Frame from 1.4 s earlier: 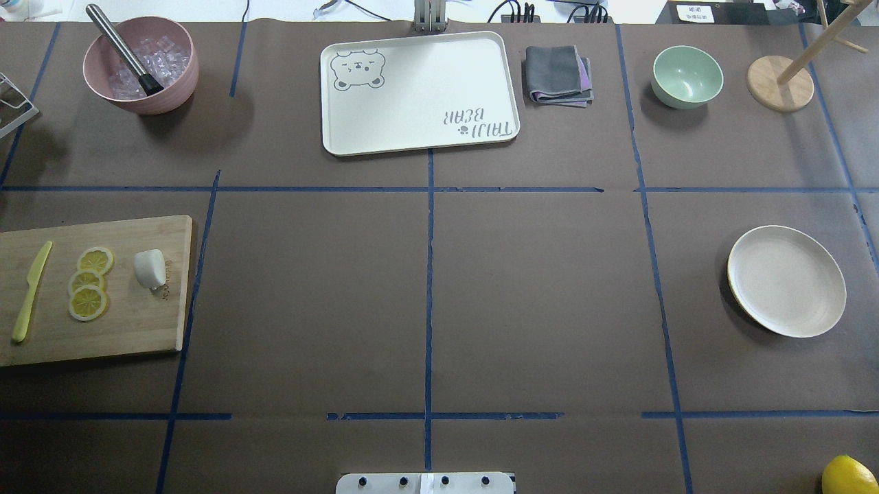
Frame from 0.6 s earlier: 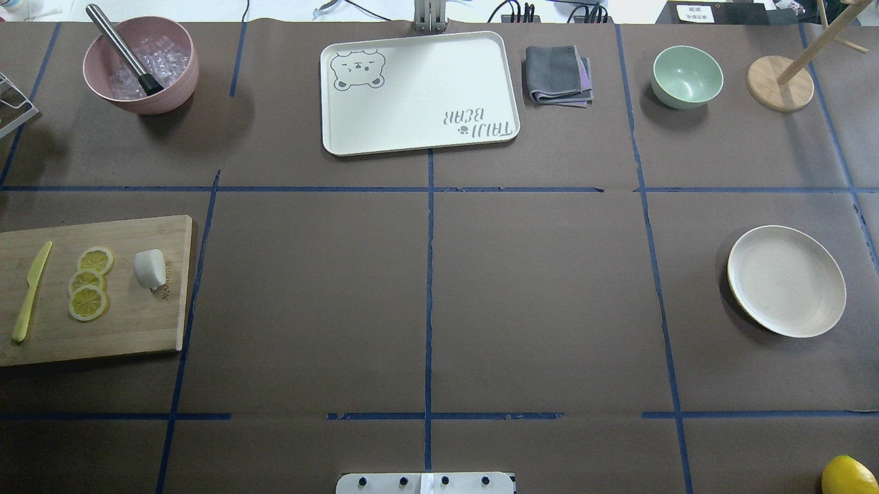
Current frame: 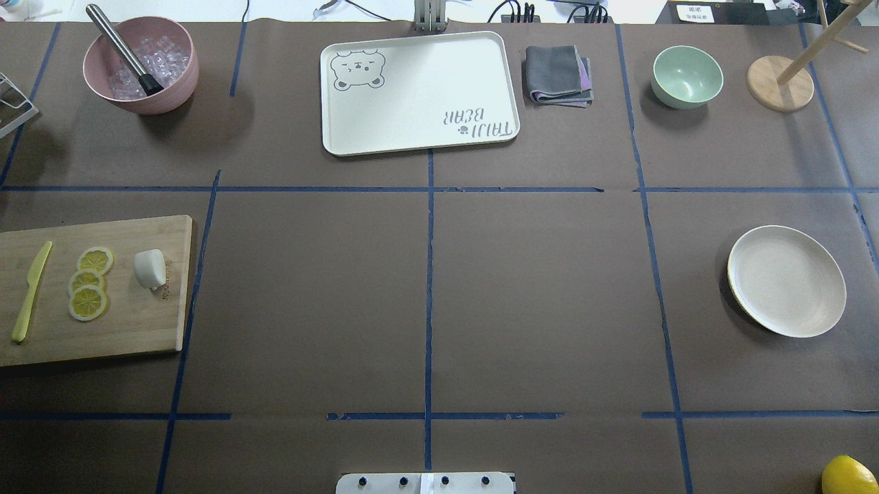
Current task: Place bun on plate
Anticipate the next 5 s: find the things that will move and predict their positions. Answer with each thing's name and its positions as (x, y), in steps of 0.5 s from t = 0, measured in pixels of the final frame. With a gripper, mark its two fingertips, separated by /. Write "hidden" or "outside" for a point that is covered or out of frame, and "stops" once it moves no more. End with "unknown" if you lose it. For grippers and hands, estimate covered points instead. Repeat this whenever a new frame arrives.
round cream plate: (787, 281) (787, 281) (787, 281) (787, 281) (787, 281) (787, 281) (787, 281) (787, 281) (785, 281) (772, 277) (707, 234)
robot's right gripper: outside outside outside (846, 243)/outside (830, 269)/outside (821, 273)/(868, 275) (820, 277)/(856, 278) (818, 280)/(850, 281) (831, 283)/(836, 283) (824, 278)/(828, 278) (778, 245)/(780, 246)

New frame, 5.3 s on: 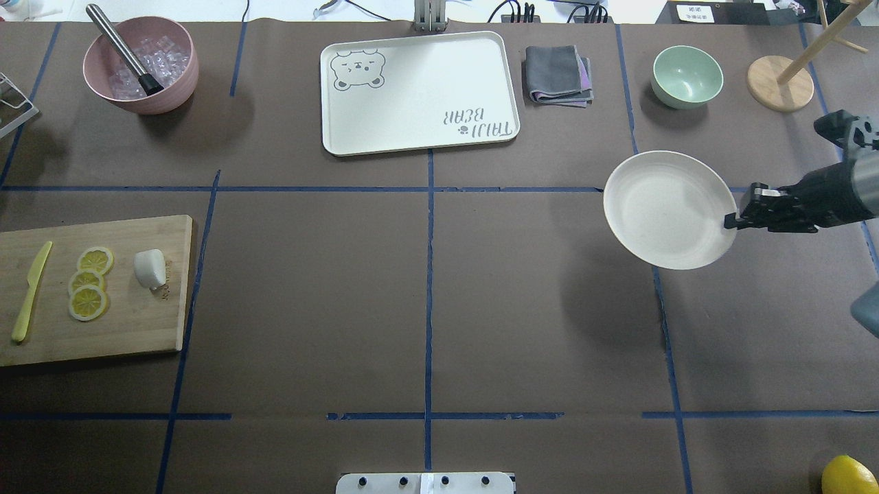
round cream plate: (670, 210) (545, 223) (454, 237) (431, 254) (429, 258) stops
robot's left gripper: outside outside outside outside outside outside outside outside (41, 261)/(101, 254) (115, 267)/(168, 261) (121, 269)/(172, 264)
robot's right gripper: (723, 222)/(725, 223) (593, 222)/(596, 223) (501, 255)/(503, 256) (484, 269)/(486, 270) (479, 274)/(483, 276) (469, 254)/(505, 270) (508, 213)/(558, 233) (575, 187)/(632, 192) (689, 178)/(747, 173) (809, 191)/(867, 181) (866, 202)/outside

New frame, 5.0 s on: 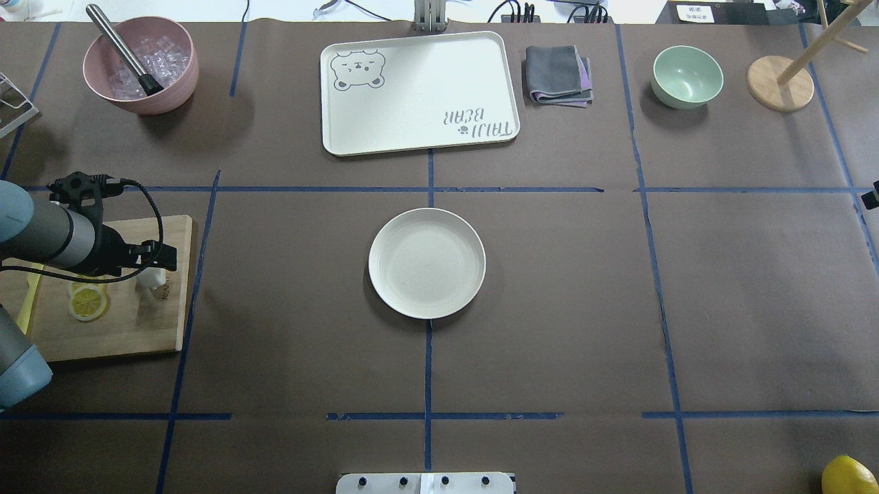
small white bun: (150, 269) (150, 269) (150, 269) (151, 268) (168, 262) (265, 261) (336, 255) (408, 250) (425, 252) stops
robot's left gripper: (121, 269)/(172, 264) (126, 275)/(175, 271) (134, 277)/(167, 274) (146, 275)/(159, 274) (161, 267)/(172, 265) (261, 265)/(274, 264) (388, 265)/(400, 264) (415, 258)/(426, 257) (419, 260)/(430, 259) (421, 262)/(434, 261) (408, 262)/(447, 259)
robot's right gripper: (866, 202)/outside (874, 204)/outside (876, 204)/outside (876, 203)/outside outside outside outside outside outside outside outside

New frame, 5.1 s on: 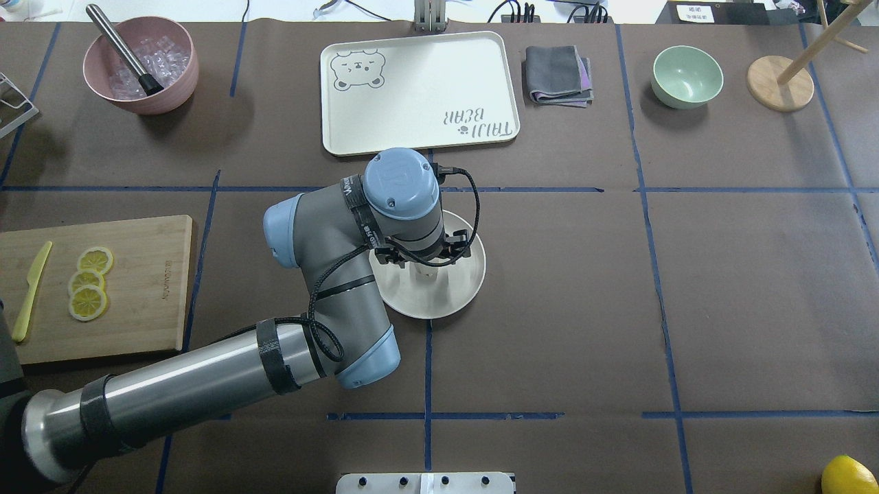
robot's left gripper: (405, 261)/(449, 258) (366, 241)/(422, 236) (229, 187)/(287, 189) (27, 140)/(84, 148) outside outside outside outside stops

